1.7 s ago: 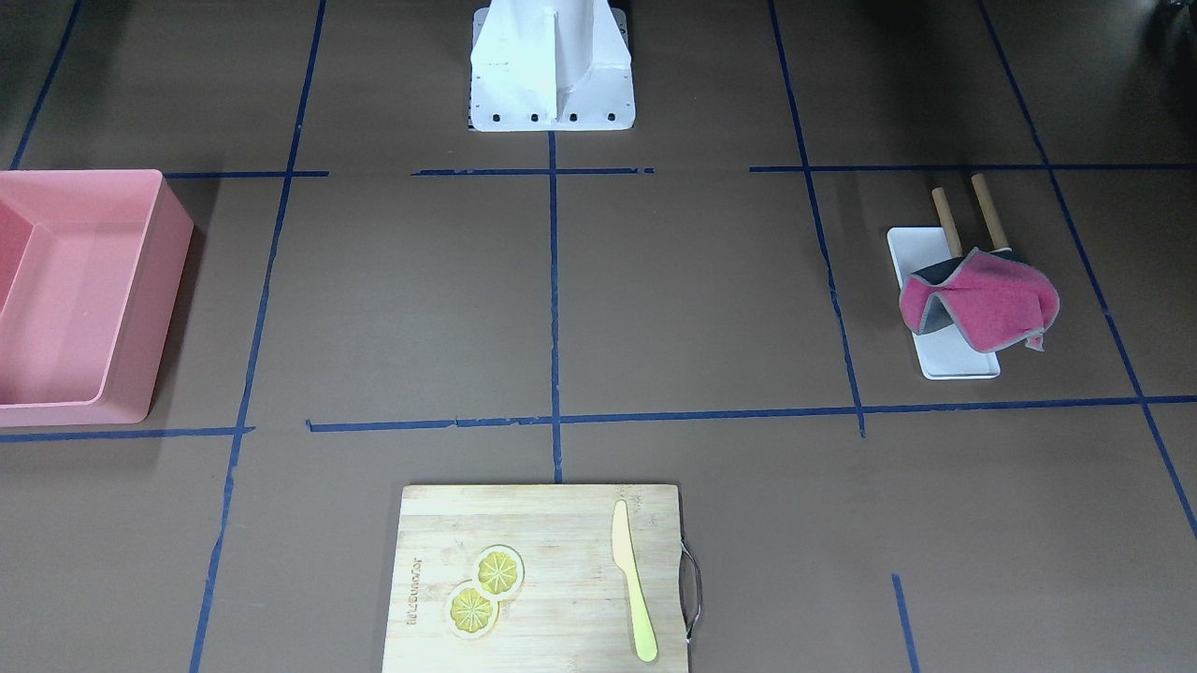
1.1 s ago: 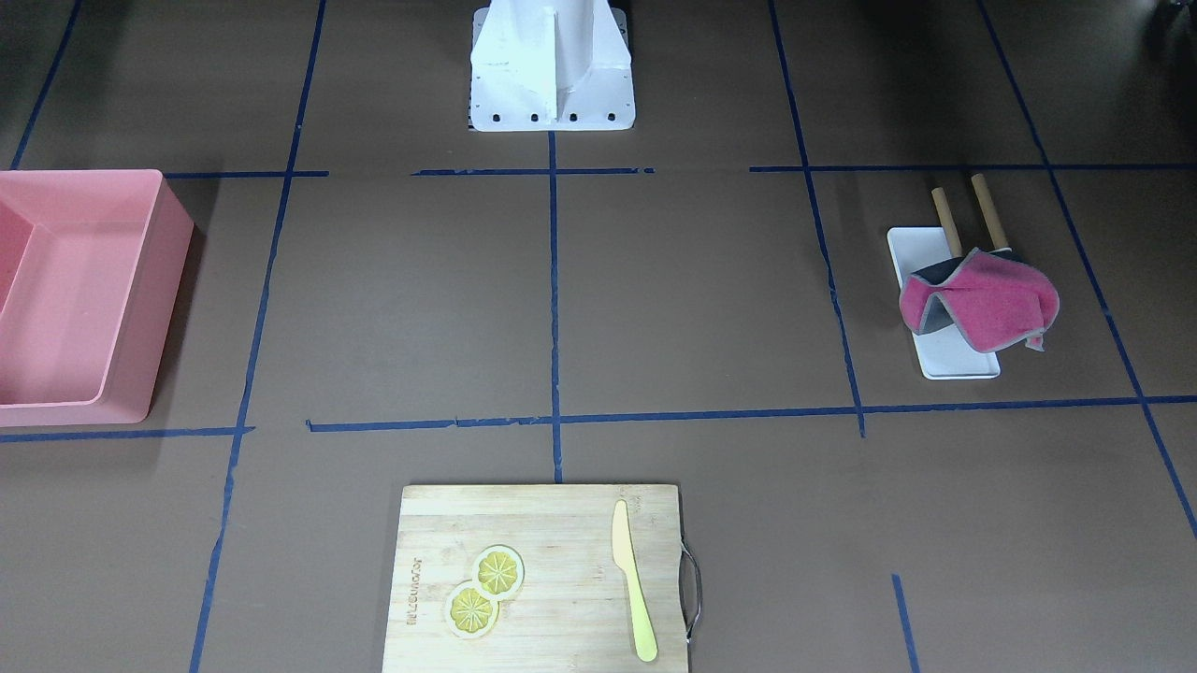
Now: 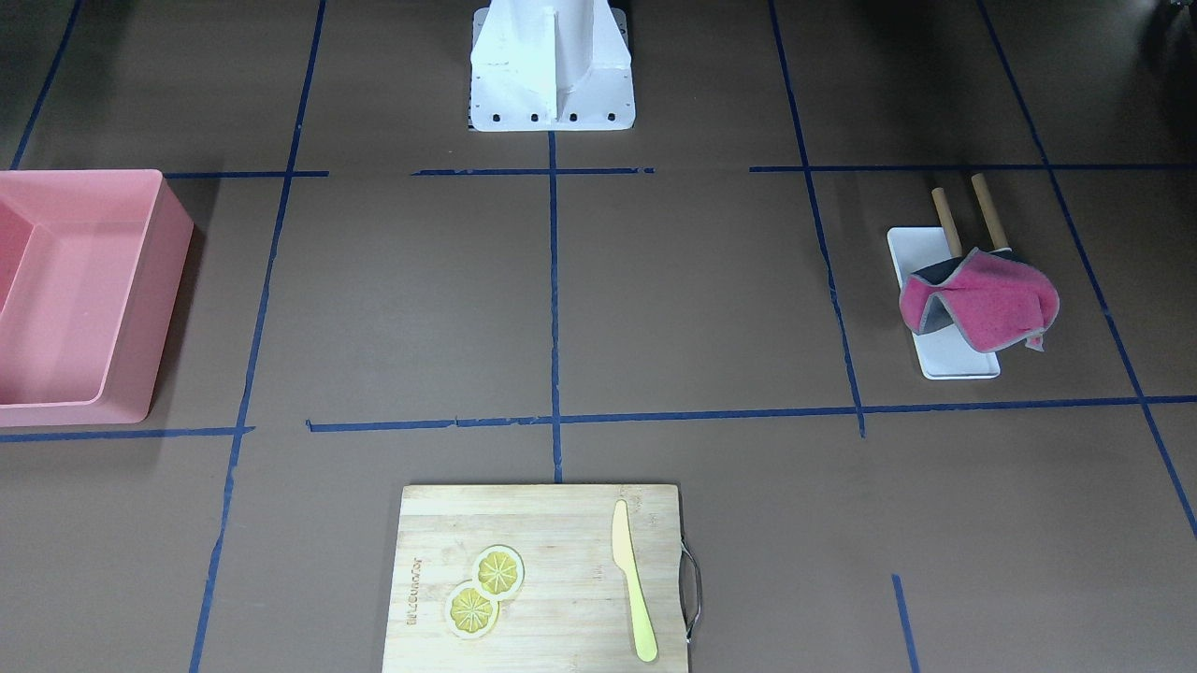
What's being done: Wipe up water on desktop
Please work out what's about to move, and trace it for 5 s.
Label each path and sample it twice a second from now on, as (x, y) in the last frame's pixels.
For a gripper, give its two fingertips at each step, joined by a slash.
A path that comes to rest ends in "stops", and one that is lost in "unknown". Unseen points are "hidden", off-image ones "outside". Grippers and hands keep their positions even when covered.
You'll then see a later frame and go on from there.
pink and grey cloth: (980, 299) (980, 299) (980, 299) (980, 299) (981, 299) (995, 295) (1010, 290) (1024, 286) (964, 276) (900, 264) (832, 252)
robot's left gripper: outside outside/(1166, 261) (1103, 276)/(1055, 273) (1062, 281)/(1015, 278) (1053, 290)/(1011, 288) (1036, 299)/(1016, 299) (1027, 294)/(1025, 294) (1069, 277)/(1067, 277) (1081, 245)/(1079, 245) (978, 249)/(975, 249) (837, 239)/(833, 239)
robot's right gripper: outside outside outside outside outside outside outside outside outside outside (314, 285)/(222, 318)

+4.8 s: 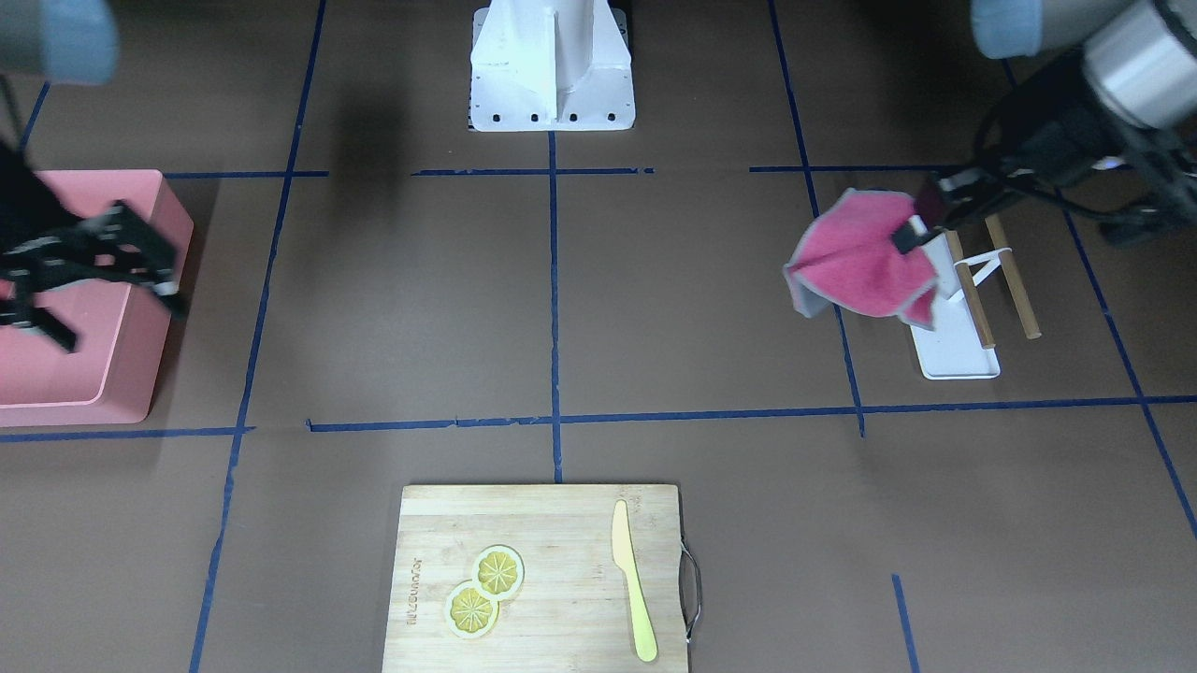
pink and grey cloth: (862, 258) (788, 244) (713, 230) (652, 217) (605, 204) (580, 197) (576, 194) (572, 192) (563, 186) (551, 180) (523, 183)
robot's left gripper: (895, 247)/(892, 247) (773, 229)/(769, 230) (718, 217)/(714, 217) (661, 199)/(657, 198) (614, 187)/(610, 186) (585, 167)/(581, 166) (580, 163)/(575, 162) (581, 164)/(576, 163) (589, 166)/(569, 161) (646, 183)/(576, 166) (758, 221)/(688, 202)
robot's right gripper: (174, 313)/(74, 345) (458, 228)/(378, 270) (534, 166)/(466, 216) (560, 146)/(499, 198) (571, 139)/(513, 190) (573, 138)/(514, 189) (572, 139)/(519, 185) (556, 154)/(550, 160) (556, 153)/(552, 156) (545, 147)/(542, 150) (477, 131)/(473, 134)

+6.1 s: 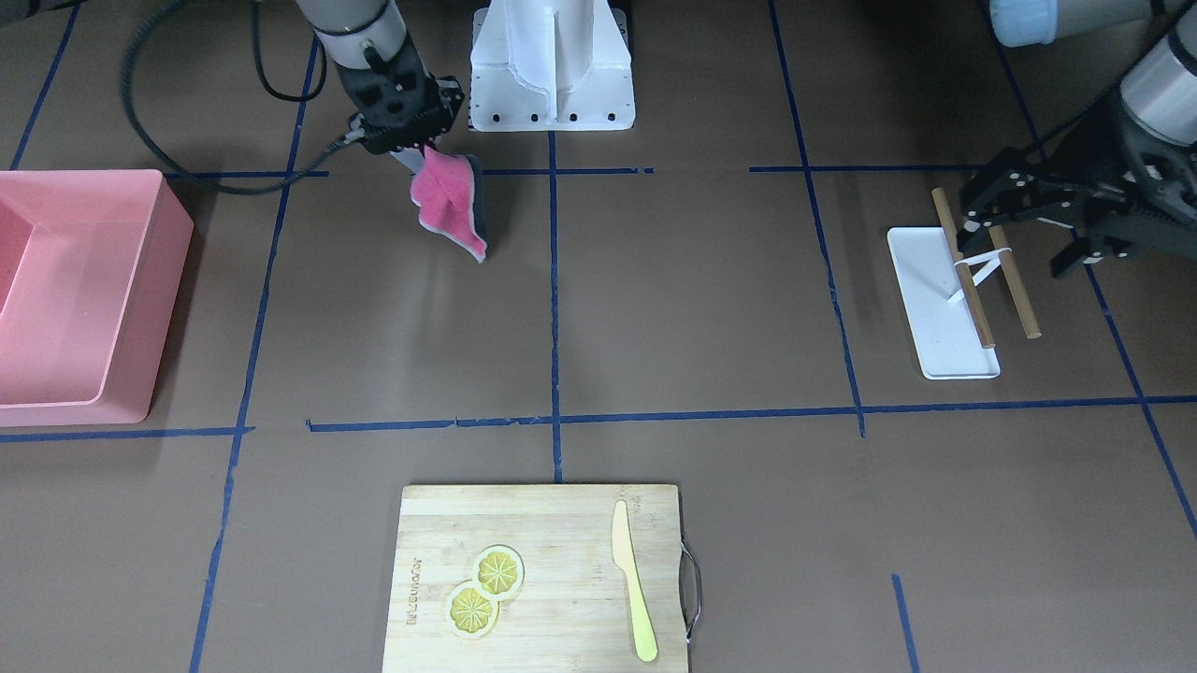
pink and grey cloth: (447, 200) (443, 240) (435, 272) (421, 286) (406, 301) (401, 306) (435, 274) (430, 285) (363, 333) (283, 378) (110, 314)
robot's left gripper: (1042, 273)/(956, 249) (1085, 271)/(998, 248) (1087, 268)/(1000, 243) (1091, 266)/(1002, 242) (1157, 269)/(1066, 246) outside outside outside outside outside outside
robot's right gripper: (431, 157)/(428, 158) (440, 198)/(437, 199) (374, 270)/(371, 271) (297, 331)/(294, 331) (320, 320)/(317, 320) (405, 249)/(402, 249) (452, 202)/(449, 202) (417, 246)/(414, 246) (344, 315)/(340, 315) (270, 339)/(267, 339) (95, 268)/(90, 268)

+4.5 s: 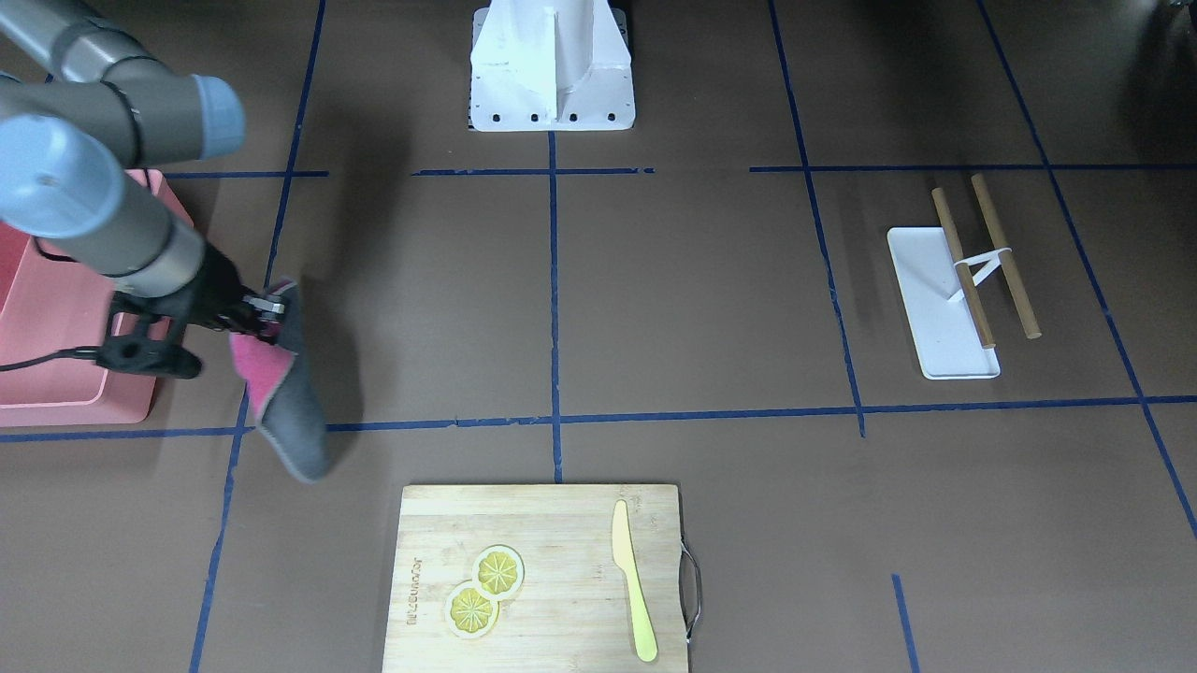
pink and grey cloth: (281, 380) (105, 312) (22, 287) (20, 293) (39, 299) (59, 306) stops
robot's right gripper: (267, 338)/(263, 338) (89, 265)/(84, 264) outside outside outside outside outside outside outside outside outside

